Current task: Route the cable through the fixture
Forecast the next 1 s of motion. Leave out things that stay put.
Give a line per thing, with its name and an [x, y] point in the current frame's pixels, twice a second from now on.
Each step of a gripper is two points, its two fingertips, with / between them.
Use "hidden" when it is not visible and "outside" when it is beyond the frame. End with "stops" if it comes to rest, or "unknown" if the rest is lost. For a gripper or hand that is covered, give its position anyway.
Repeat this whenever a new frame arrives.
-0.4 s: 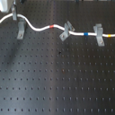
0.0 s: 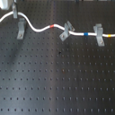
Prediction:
robot gripper: [15, 18]/[16, 15] [15, 16]/[16, 14] [14, 21]/[15, 19]

